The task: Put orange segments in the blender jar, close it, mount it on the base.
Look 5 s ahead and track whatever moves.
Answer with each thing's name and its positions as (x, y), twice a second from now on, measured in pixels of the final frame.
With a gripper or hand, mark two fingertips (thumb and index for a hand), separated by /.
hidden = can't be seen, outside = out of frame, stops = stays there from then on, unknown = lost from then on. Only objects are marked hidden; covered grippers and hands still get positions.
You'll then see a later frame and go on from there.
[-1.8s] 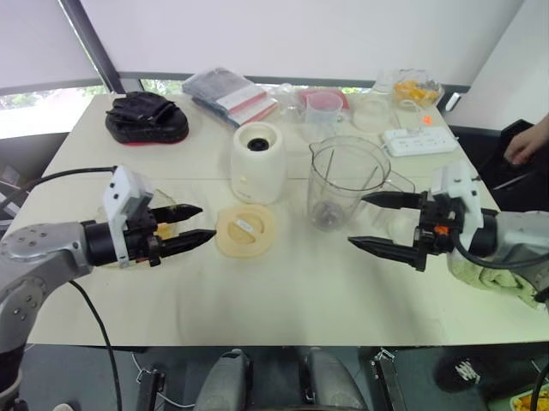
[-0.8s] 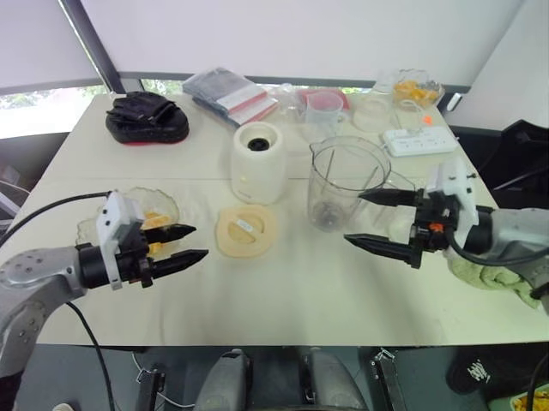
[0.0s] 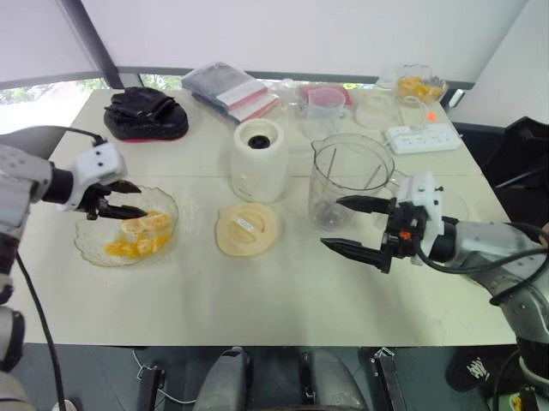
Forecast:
orange segment: (155, 222) (155, 222) (155, 222) (155, 222) (155, 222) (155, 222) (156, 220) (160, 220) (151, 203) (187, 115) (274, 73)
left gripper: (142, 191)/(148, 214) (132, 212)/(134, 234) (148, 217)/(148, 237) (152, 214)/(154, 234) (157, 212)/(160, 231) (160, 213)/(162, 228) (161, 217)/(162, 225) (164, 220)/(165, 224) (157, 204)/(158, 208) (196, 115)/(196, 119) (281, 72)/(283, 77)
right gripper: (335, 200)/(320, 240) (326, 201)/(313, 242) (327, 202)/(315, 243) (328, 201)/(315, 242) (330, 200)/(316, 240) (330, 199)/(316, 240) (330, 199)/(316, 240) (331, 199)/(317, 240) (332, 200)/(317, 240) (335, 204)/(319, 242) (352, 217)/(328, 250)

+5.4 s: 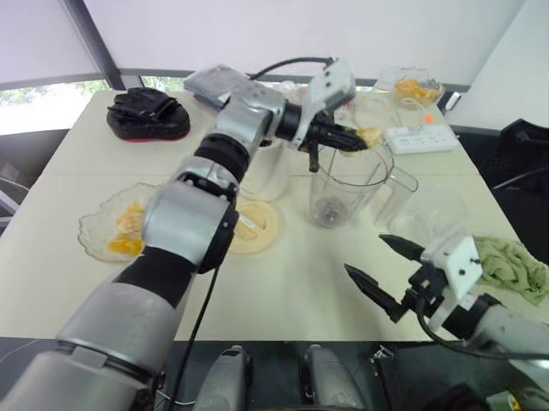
orange segment: (362, 140) (346, 169) (325, 200) (321, 206) stops
left gripper: (365, 141)/(367, 147) (365, 133)/(371, 150) (366, 117)/(378, 149) (320, 170)/(325, 204) (292, 203)/(299, 237) (282, 199)/(295, 231) (274, 197)/(290, 227) stops
right gripper: (378, 235)/(344, 264) (402, 245)/(362, 269) (422, 251)/(377, 270) (463, 259)/(411, 263) (471, 254)/(421, 247) (466, 248)/(424, 238) (477, 243)/(441, 234) (484, 238)/(450, 230) (486, 232)/(455, 226) (487, 226)/(460, 223) (487, 219)/(468, 216)

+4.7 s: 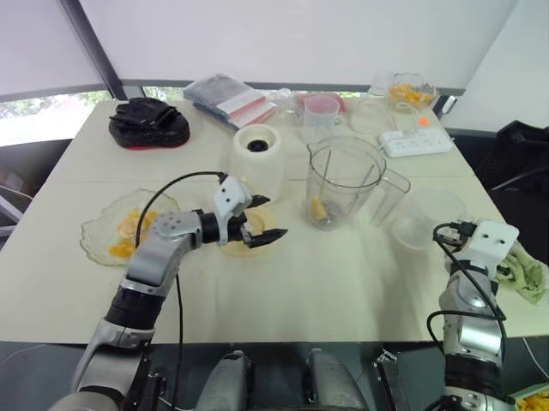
translucent plastic measuring cup: (430, 218) (431, 215) (428, 217) (446, 228) (447, 227) (449, 225) (454, 220) (458, 215) (477, 128) (435, 111) (415, 117)
left gripper: (270, 199)/(288, 229) (272, 200)/(290, 231) (276, 202)/(292, 233) (278, 202)/(294, 235) (279, 200)/(295, 233) (279, 199)/(295, 232) (279, 198)/(295, 231) (278, 197)/(294, 230) (283, 186)/(301, 218) stops
right gripper: (487, 225)/(461, 222) (487, 215)/(472, 212) (482, 218)/(470, 215) (486, 243)/(477, 241) (486, 241)/(478, 239) (489, 235)/(483, 234) (499, 222)/(493, 220) (509, 209)/(502, 207) (533, 99)/(526, 97) (486, 60)/(478, 63) (460, 63)/(451, 66)

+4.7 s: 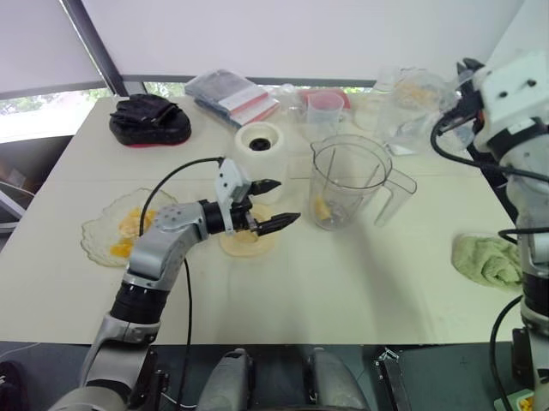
translucent plastic measuring cup: (419, 112) (412, 120) (406, 127) (395, 136) (422, 168) (441, 196) (431, 207) (431, 213) stops
left gripper: (281, 182)/(301, 214) (282, 183)/(301, 214) (282, 183)/(301, 215) (282, 183)/(301, 215) (282, 186)/(301, 217) (280, 187)/(299, 219) (275, 188)/(293, 220) (275, 189)/(293, 222) (278, 190)/(296, 223) (279, 193)/(295, 226) (269, 196)/(277, 229)
right gripper: (467, 59)/(457, 63) (456, 65)/(447, 69) (445, 71)/(438, 75) (432, 80)/(426, 86) (471, 140)/(464, 141) (499, 192)/(492, 191) (486, 213)/(478, 211) (484, 221)/(469, 219) (479, 232)/(455, 229) (461, 236)/(439, 234) (413, 231)/(393, 238)

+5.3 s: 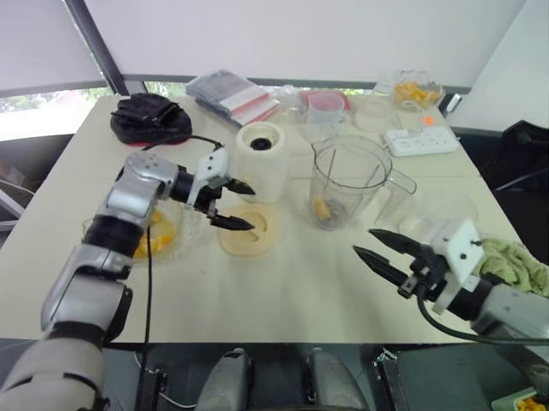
beige blender lid: (246, 229) (246, 229) (246, 229) (245, 231) (245, 234) (246, 240) (252, 240) stops
left gripper: (256, 193)/(255, 228) (243, 206)/(232, 238) (247, 205)/(235, 229) (251, 211)/(238, 232) (255, 214)/(243, 234) (256, 218)/(244, 239) (263, 220)/(253, 239) (262, 225)/(249, 242) (261, 230)/(245, 247) (263, 230)/(249, 247) (266, 224)/(251, 240)
right gripper: (368, 230)/(353, 247) (345, 212)/(329, 228) (343, 219)/(327, 235) (347, 217)/(334, 235) (349, 219)/(337, 238) (353, 218)/(340, 237) (353, 216)/(341, 236) (354, 216)/(341, 235) stops
human hand: outside outside outside outside outside outside outside outside (544, 167)/(538, 163) (534, 162)/(529, 157) outside

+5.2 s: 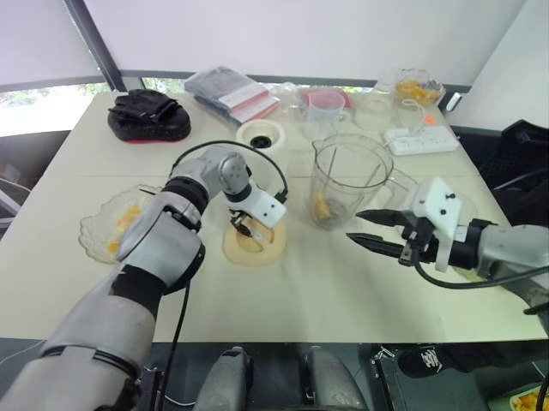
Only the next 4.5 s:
beige blender lid: (255, 238) (255, 238) (255, 237) (255, 237) (255, 237) (255, 237) (255, 237) (257, 234) (260, 212) (264, 187)
left gripper: (268, 222)/(252, 237) (266, 223)/(249, 239) (265, 225)/(248, 241) (264, 226)/(247, 242) (262, 229)/(248, 243) (261, 230)/(247, 243) (258, 233)/(250, 240) (259, 229)/(255, 235) (259, 204)/(257, 215) (260, 180)/(260, 191)
right gripper: (355, 214)/(346, 234) (354, 216)/(345, 235) (352, 219)/(342, 239) (350, 223)/(340, 242) (351, 226)/(340, 244) (352, 232)/(340, 249) (355, 238)/(339, 252) (362, 229)/(344, 241) (383, 213)/(363, 221) (408, 205)/(371, 211)

